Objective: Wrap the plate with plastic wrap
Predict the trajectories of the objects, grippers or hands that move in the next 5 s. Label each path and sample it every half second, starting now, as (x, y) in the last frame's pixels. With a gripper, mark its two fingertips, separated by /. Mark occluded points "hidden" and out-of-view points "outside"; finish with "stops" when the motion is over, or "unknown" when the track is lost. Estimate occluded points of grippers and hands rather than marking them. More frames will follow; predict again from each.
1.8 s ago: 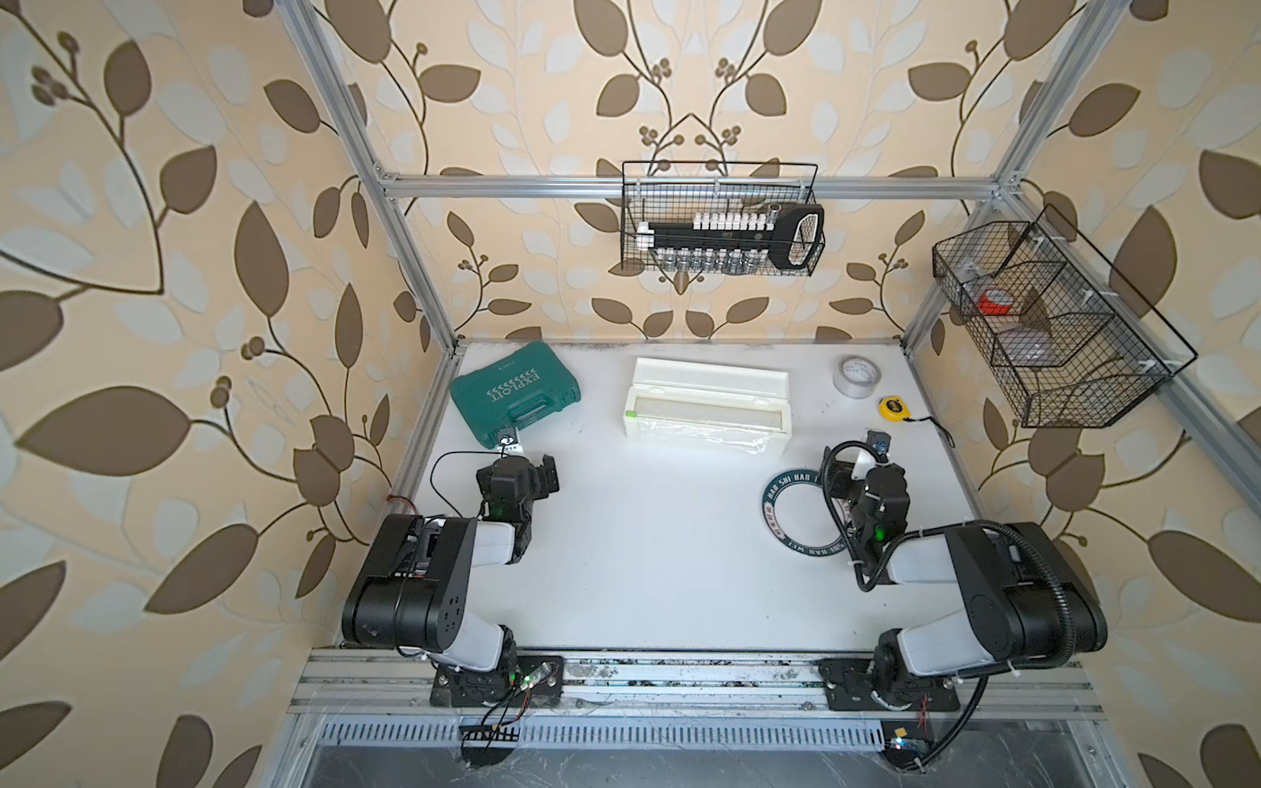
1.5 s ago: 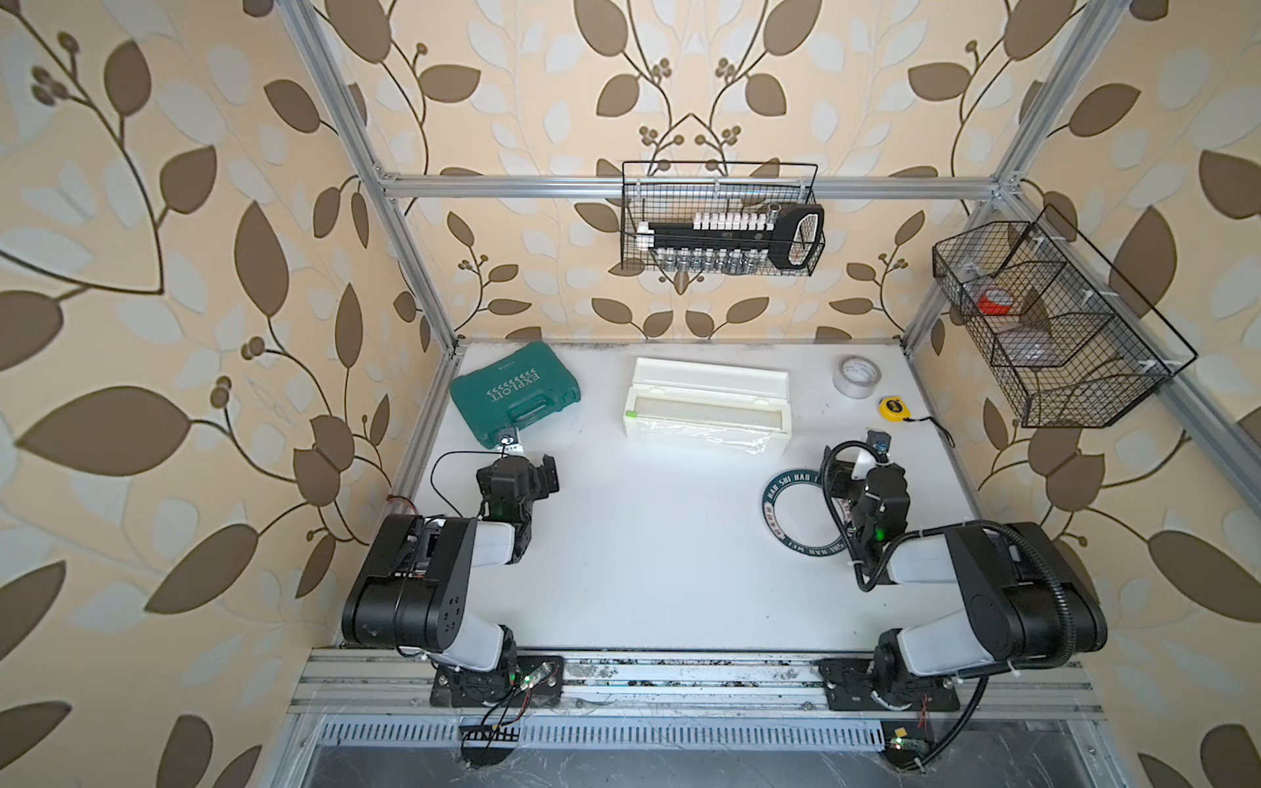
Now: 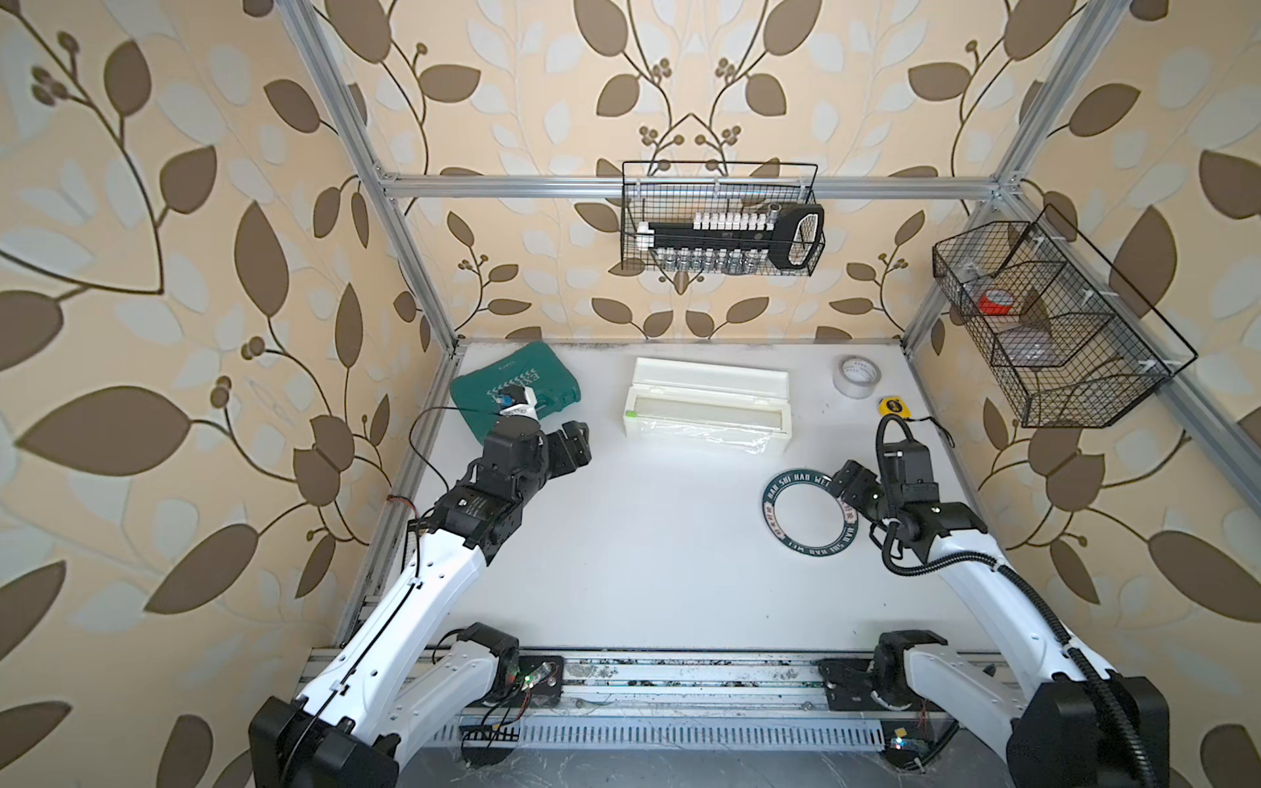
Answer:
green-rimmed white plate: (810, 512) (810, 512) (774, 510) (735, 509) (707, 510) stops
clear plastic wrap sheet: (705, 433) (705, 433) (705, 433) (705, 433) (705, 433) (705, 433) (705, 433) (705, 429) (703, 420) (703, 394) (707, 384)
robot's left gripper: (546, 442)/(588, 429) (599, 475)/(635, 469) (597, 469)/(626, 456) (614, 461)/(643, 446) (628, 455)/(654, 442) (632, 440)/(651, 431) (643, 434)/(655, 428) (647, 426)/(648, 425) (645, 416)/(646, 416) (647, 373)/(647, 372) (649, 342)/(650, 342)
robot's right gripper: (836, 478)/(876, 505) (832, 485)/(868, 515) (790, 485)/(831, 502) (726, 497)/(769, 498) (720, 476)/(759, 481) (751, 449)/(778, 464) (745, 436)/(768, 453) (750, 434)/(756, 439) (759, 421)/(759, 422) (764, 380)/(764, 380) (778, 351)/(779, 351)

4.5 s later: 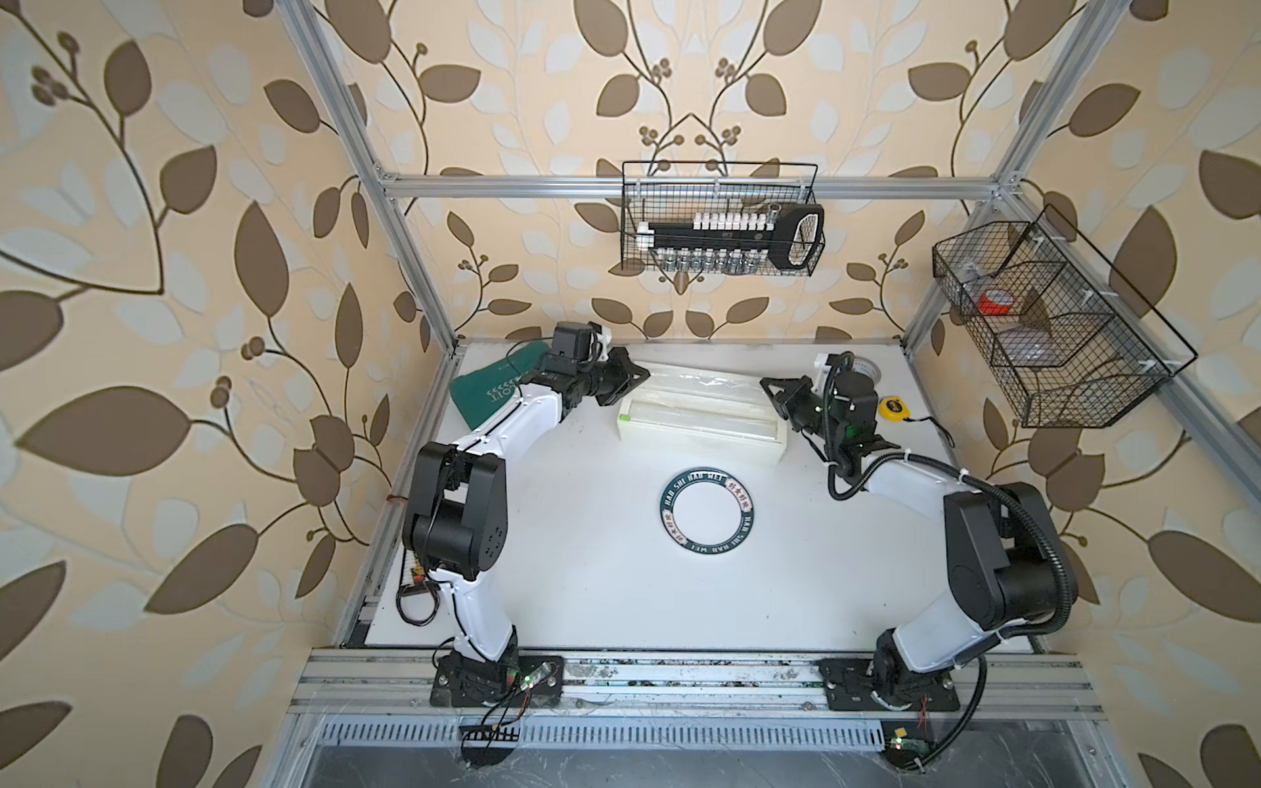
clear plastic wrap sheet: (703, 394) (707, 384) (709, 398) (707, 446) (705, 492) (705, 504) (707, 504) (707, 497) (711, 487) stops
robot's left gripper: (647, 373)/(647, 372) (649, 342)/(650, 342) (640, 355)/(641, 355) (639, 457)/(639, 457) (635, 546)/(636, 546) (635, 560)/(635, 559) (635, 565)/(635, 565) (653, 529)/(653, 528) (663, 507)/(664, 507) (639, 495)/(643, 492) (651, 529)/(670, 516)
robot's right gripper: (764, 380)/(764, 380) (778, 351)/(779, 351) (788, 360)/(788, 360) (773, 465)/(774, 466) (771, 558)/(771, 558) (774, 563)/(774, 563) (772, 563)/(773, 563) (774, 540)/(775, 540) (766, 517)/(767, 517) stops

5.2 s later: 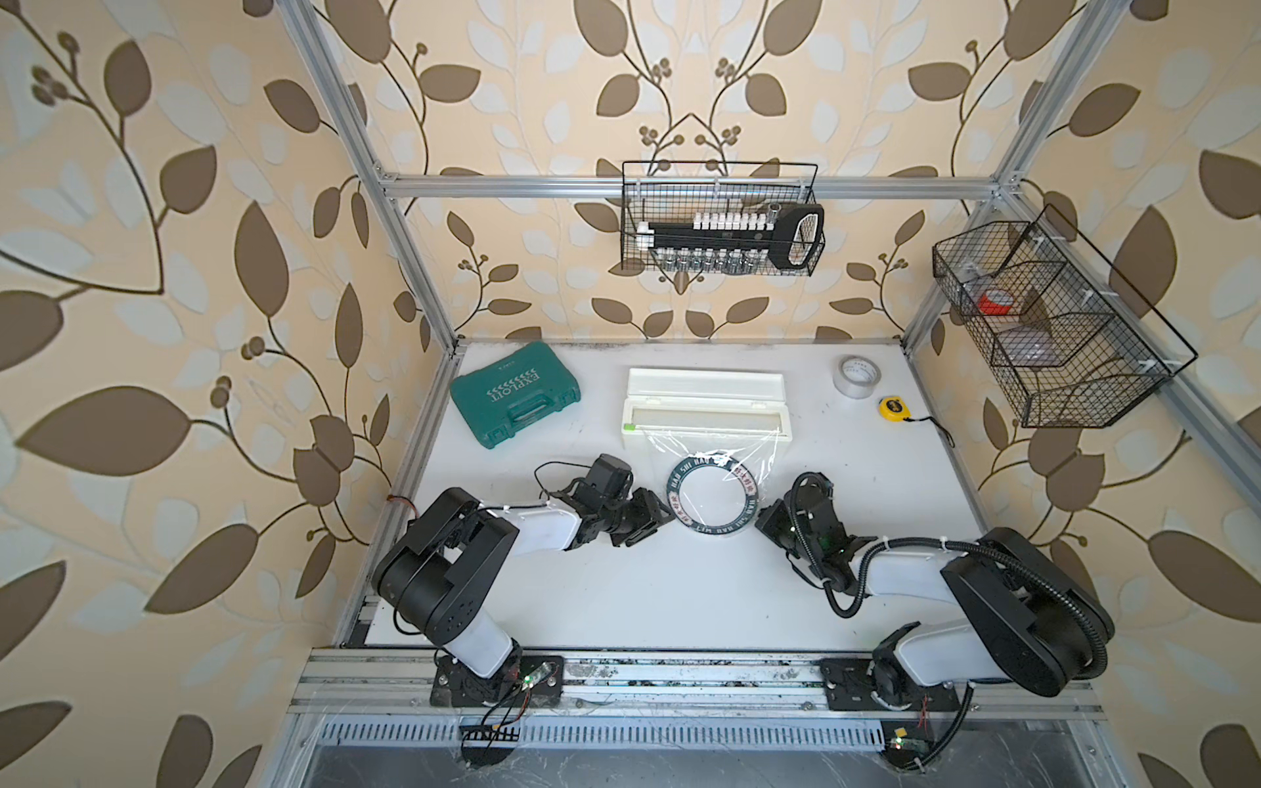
green-rimmed white plate: (711, 494) (713, 491) (717, 487) (719, 491) (718, 498) (715, 500) (713, 500) (711, 496) (711, 487) (709, 447) (707, 470)
clear plastic wrap sheet: (711, 487) (712, 483) (714, 478) (716, 480) (716, 486) (715, 489) (713, 489) (711, 485) (711, 477) (709, 447) (707, 465)
robot's left gripper: (657, 527)/(673, 516) (674, 505)/(687, 497) (684, 500)/(686, 499) (689, 509)/(690, 508) (687, 517)/(688, 516) (683, 518)/(684, 516) (683, 518)/(684, 516) (682, 515)/(683, 514) (682, 507)/(683, 506) (678, 468)/(679, 467) (678, 495)/(679, 494)
robot's right gripper: (761, 514)/(761, 514) (758, 511)/(759, 512) (758, 502)/(759, 502) (764, 504)/(765, 505) (770, 500)/(780, 512) (793, 495)/(812, 512) (744, 504)/(760, 513) (736, 501)/(744, 507) (741, 493)/(742, 494) (741, 453)/(741, 454) (743, 477)/(744, 478)

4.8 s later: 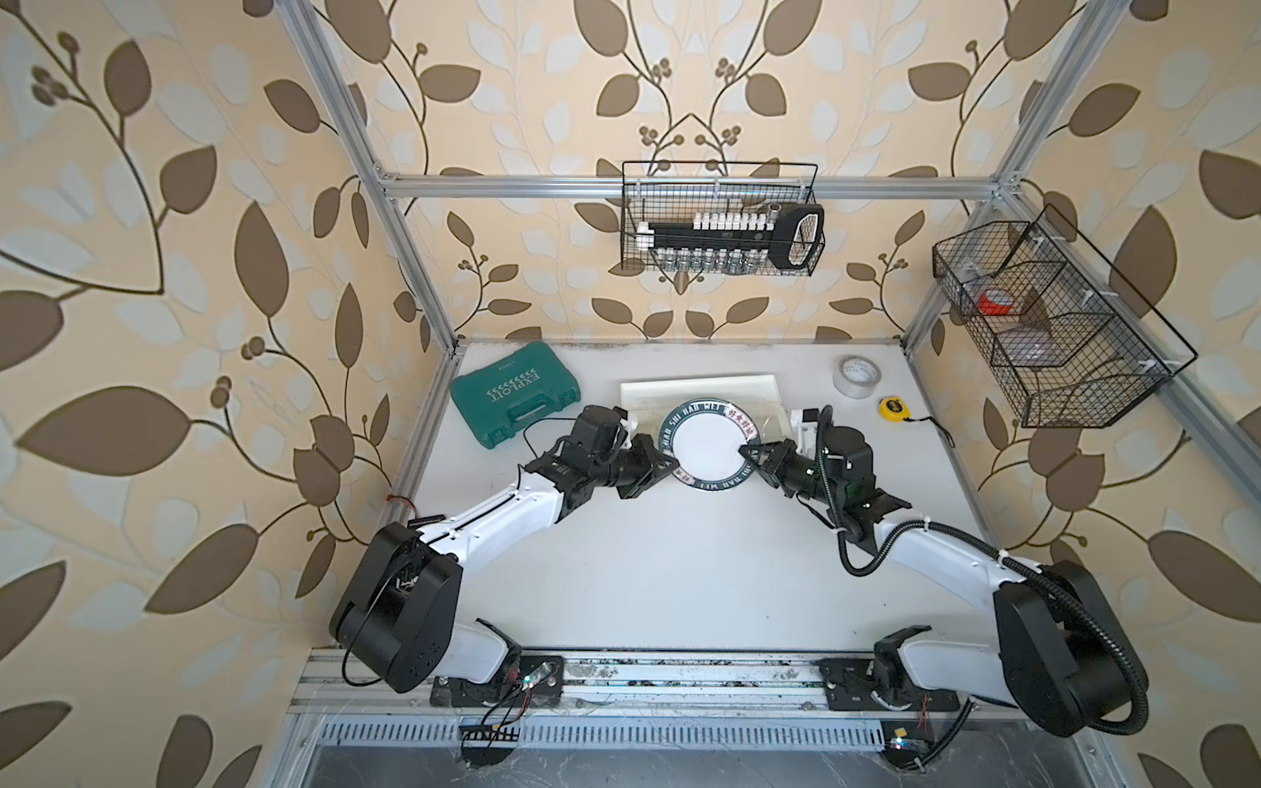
green-rimmed white plate: (707, 443) (707, 510) (708, 526) (710, 538) (712, 539) (715, 540) (706, 559) (699, 568) (696, 575) stops
white plastic wrap dispenser: (703, 416) (705, 418) (704, 423) (702, 429) (694, 436) (685, 444) (684, 445) (682, 445) stops
clear plastic wrap sheet: (707, 445) (707, 494) (707, 505) (707, 515) (706, 519) (706, 523) (698, 537) (692, 543) stops
robot's left gripper: (677, 467)/(678, 466) (674, 532)/(675, 531) (673, 560)/(675, 558) (677, 557)/(678, 556) (684, 567)/(685, 566) (683, 566)/(684, 566) (672, 582)/(673, 581) (662, 595)/(663, 594) (663, 598)/(665, 596) (655, 613)/(665, 605) (597, 585)/(633, 564)
robot's right gripper: (742, 450)/(742, 451) (740, 516)/(741, 517) (740, 545)/(741, 546) (736, 538)/(748, 547) (747, 484)/(773, 496) (686, 481)/(710, 496) (709, 467)/(736, 480) (716, 460)/(745, 476) (718, 458)/(748, 472) (720, 434)/(751, 446) (711, 419)/(741, 424)

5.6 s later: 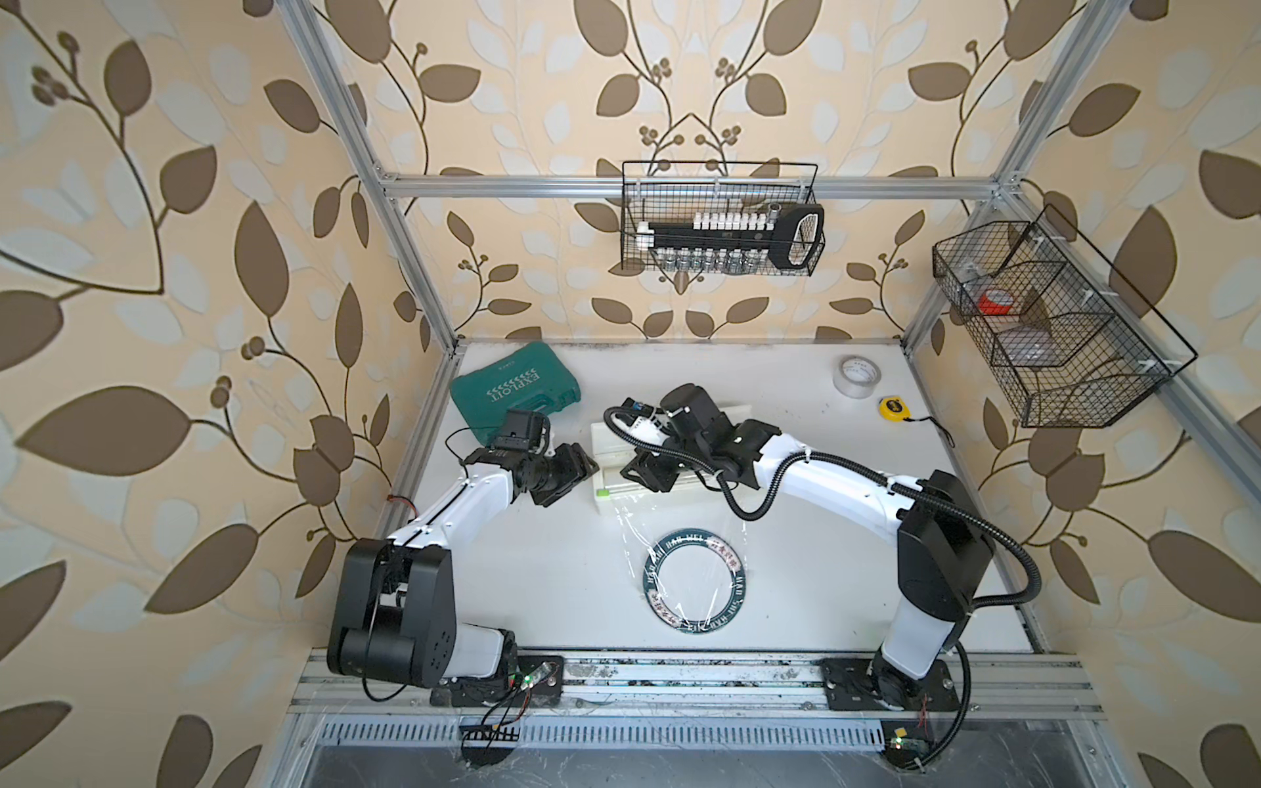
green-rimmed white plate: (694, 581) (694, 579) (694, 578) (696, 574) (699, 569) (703, 562) (705, 558) stops
white plastic wrap dispenser: (678, 455) (680, 453) (681, 451) (684, 449) (689, 447) (697, 446) (702, 445) (704, 445) (708, 445) stops
clear plastic wrap sheet: (688, 554) (688, 553) (688, 552) (690, 548) (694, 544) (700, 539) (703, 536) stops
robot's left gripper: (572, 486)/(597, 468) (591, 480)/(607, 468) (598, 471)/(607, 464) (597, 471)/(605, 465) (606, 469)/(614, 464) (615, 467)/(625, 461) (609, 481)/(625, 470) (616, 470)/(633, 457) (626, 466)/(634, 461) stops
robot's right gripper: (623, 472)/(637, 452) (604, 491)/(608, 477) (600, 492)/(603, 479) (602, 486)/(603, 482) (620, 484)/(621, 481) (626, 483)/(627, 480) (629, 479)/(629, 476) (629, 477)/(630, 474) (631, 475)/(632, 472) (672, 469)/(673, 466) (691, 466)/(691, 463)

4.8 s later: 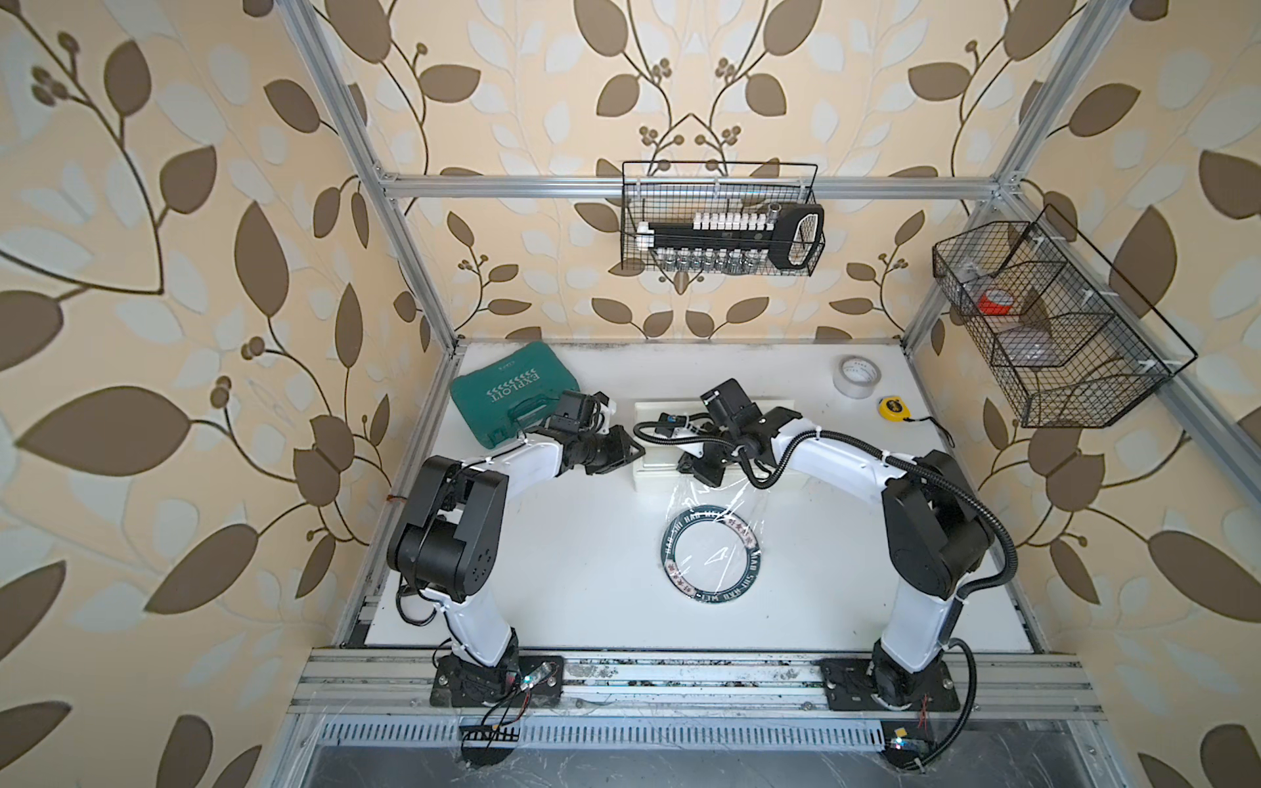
robot's right gripper: (681, 467)/(682, 464) (698, 465)/(699, 462) (678, 427)/(687, 422) (682, 450)/(700, 450) (678, 455)/(695, 455) (678, 460)/(692, 460) (682, 459)/(691, 459) (720, 458)/(728, 458) (766, 451)/(774, 451) (779, 448)/(787, 447) (775, 443)/(794, 443)

